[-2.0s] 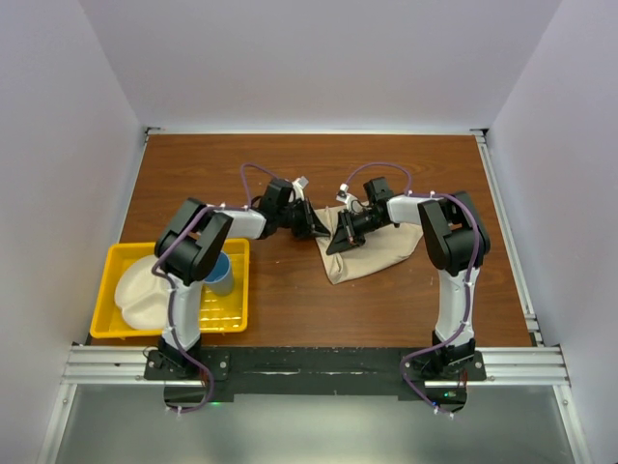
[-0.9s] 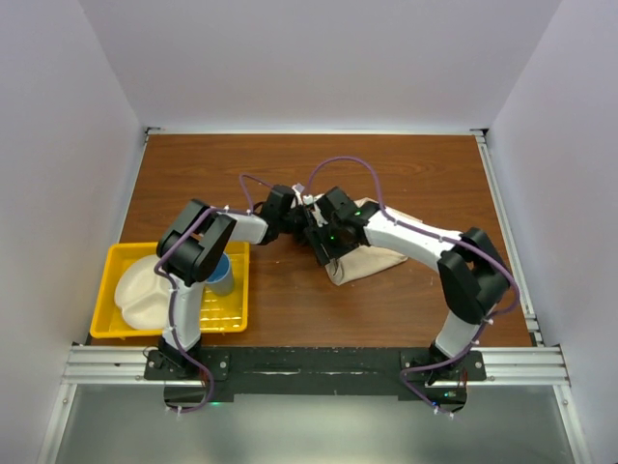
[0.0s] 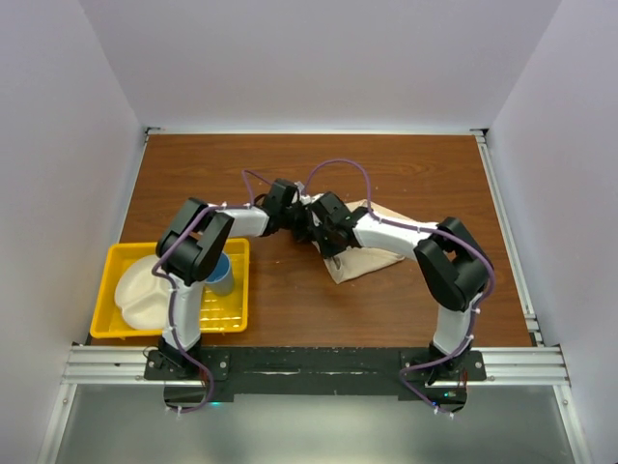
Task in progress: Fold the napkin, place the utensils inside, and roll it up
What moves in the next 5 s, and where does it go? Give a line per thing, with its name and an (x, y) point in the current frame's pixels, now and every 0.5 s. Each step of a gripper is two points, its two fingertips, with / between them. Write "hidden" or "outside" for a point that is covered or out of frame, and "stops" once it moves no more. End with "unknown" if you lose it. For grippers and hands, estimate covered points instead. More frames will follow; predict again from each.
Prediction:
beige cloth napkin: (362, 239) (350, 238) (349, 239) (349, 240) (353, 238) (357, 237) (360, 235) (354, 233) (346, 233) (343, 233) (341, 234)
robot's left gripper: (327, 237)/(327, 237) (286, 218)/(302, 209) (297, 251)/(315, 238) (308, 249)/(317, 236) (313, 243)/(313, 243) (317, 242)/(317, 242) (314, 246)/(314, 246) (312, 246)/(312, 246) (290, 248)/(310, 233) (290, 244)/(310, 230) (282, 231)/(283, 230)
robot's right gripper: (326, 255)/(328, 254) (319, 253)/(319, 253) (318, 255)/(318, 255) (318, 255)/(318, 255) (322, 253)/(322, 253) (325, 256)/(337, 251) (315, 261)/(330, 251) (321, 254)/(321, 254) (314, 253)/(314, 252) (316, 254)/(316, 254) (318, 256)/(319, 256)

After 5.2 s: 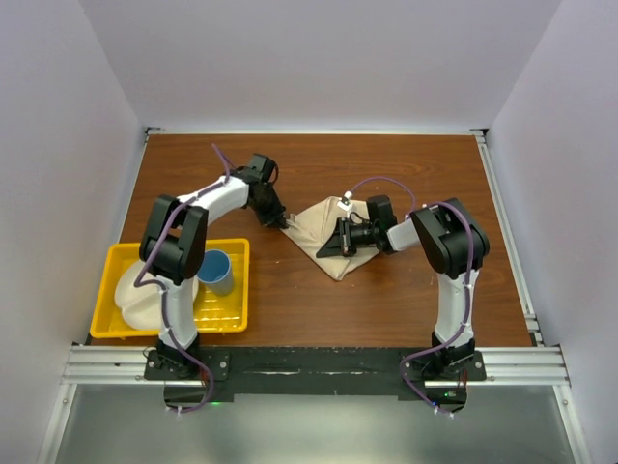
robot's left gripper: (286, 226)/(286, 226) (295, 225)/(297, 224) (283, 238)/(296, 231) (296, 248)/(310, 232) (303, 243)/(314, 226) (305, 238)/(313, 227) (307, 234)/(310, 230) (306, 236)/(311, 232) (305, 240)/(310, 236) (302, 244)/(307, 240) (301, 247)/(305, 243)
robot's right gripper: (319, 257)/(319, 257) (322, 258)/(322, 258) (322, 257)/(322, 257) (320, 254)/(320, 254) (319, 253)/(320, 254) (320, 256)/(320, 256) (321, 259)/(321, 259) (327, 256)/(334, 257) (309, 261)/(324, 251) (303, 261)/(318, 249) (302, 262)/(316, 252)

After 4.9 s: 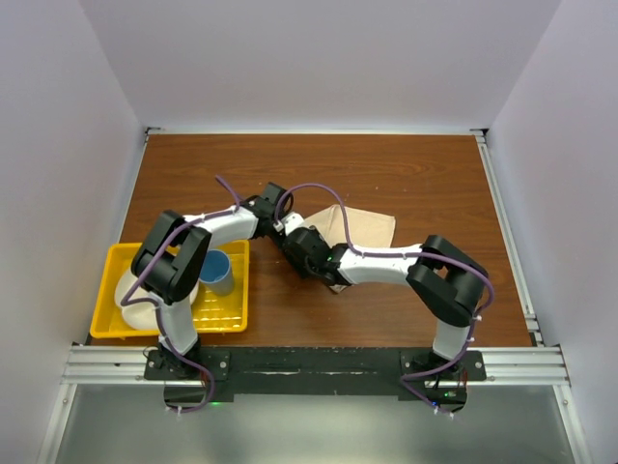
robot's left gripper: (301, 246)/(306, 242) (302, 246)/(307, 242) (288, 243)/(299, 234) (302, 237)/(305, 235) (314, 238)/(314, 237) stops
robot's right gripper: (302, 263)/(316, 251) (310, 257)/(311, 257) (309, 260)/(310, 259) (311, 256)/(312, 256) (316, 255)/(317, 255) (321, 252)/(329, 253) (341, 261)/(354, 261) (352, 275)/(361, 275) (317, 254)/(338, 244) (316, 263)/(334, 249) (320, 262)/(335, 251)

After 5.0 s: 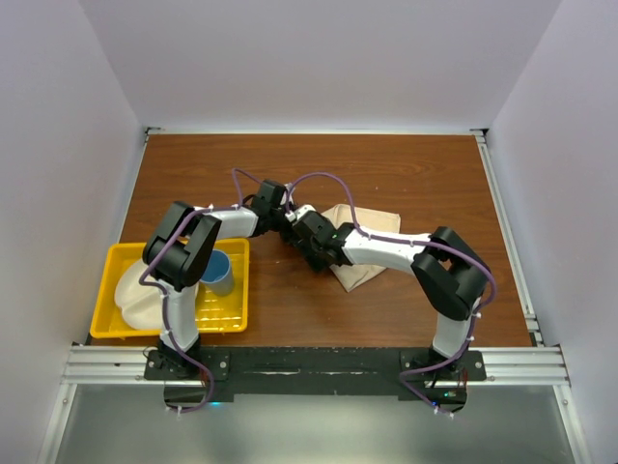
beige cloth napkin: (353, 243) (353, 243) (337, 244) (340, 250) stops
robot's left gripper: (316, 241)/(316, 241) (314, 241)/(315, 241) (292, 232)/(306, 225) (291, 241)/(303, 234) (311, 234)/(311, 234) (316, 233)/(316, 233) (318, 234)/(318, 234) (319, 234)/(319, 234) (320, 236)/(320, 236) stops
robot's right gripper: (319, 262)/(334, 250) (328, 253)/(329, 252) (312, 254)/(314, 253) (314, 260)/(315, 261) (320, 255)/(320, 256) (322, 255)/(322, 256) (325, 249)/(332, 254) (330, 262)/(342, 260) (345, 271)/(354, 268) (320, 261)/(337, 249) (321, 259)/(324, 256)

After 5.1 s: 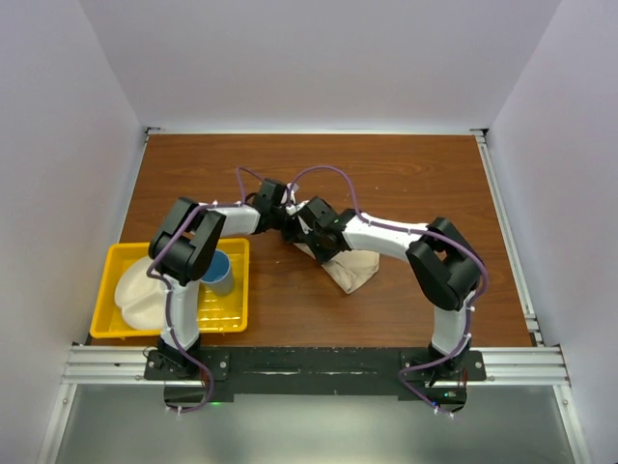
robot's left gripper: (317, 240)/(317, 240) (292, 214)/(298, 211) (312, 233)/(314, 232) (315, 237)/(316, 237) (316, 237)/(317, 237) (317, 239)/(317, 239) (316, 241)/(317, 241) (315, 243)/(316, 242) (312, 241)/(314, 240) (299, 210)/(303, 208) (318, 233)/(320, 231)
robot's right gripper: (320, 259)/(323, 257) (310, 257)/(312, 257) (314, 259)/(315, 260) (317, 258)/(321, 260) (332, 260)/(343, 259) (346, 281)/(351, 279) (317, 262)/(335, 249) (315, 266)/(329, 253) (318, 262)/(322, 259) (319, 258)/(322, 259) (324, 259)/(326, 260)

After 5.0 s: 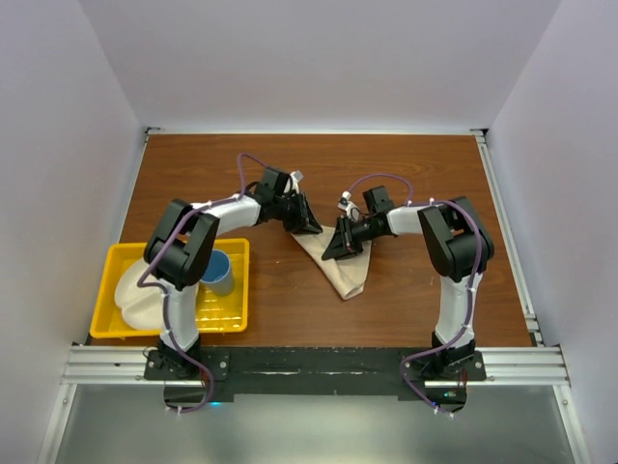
robot's left gripper: (319, 231)/(321, 230) (318, 237)/(319, 237) (318, 237)/(319, 237) (319, 238)/(319, 238) (319, 238)/(319, 238) (318, 238)/(319, 238) (293, 211)/(298, 209) (315, 217)/(318, 216) (321, 234)/(323, 233) stops
robot's right gripper: (324, 259)/(325, 260) (331, 262)/(339, 262) (352, 286)/(359, 285) (335, 267)/(353, 258) (314, 269)/(333, 253) (329, 260)/(334, 255) (325, 255)/(327, 254) (323, 258)/(324, 259) (327, 260)/(331, 261) (336, 260)/(345, 259) (361, 287)/(369, 287)

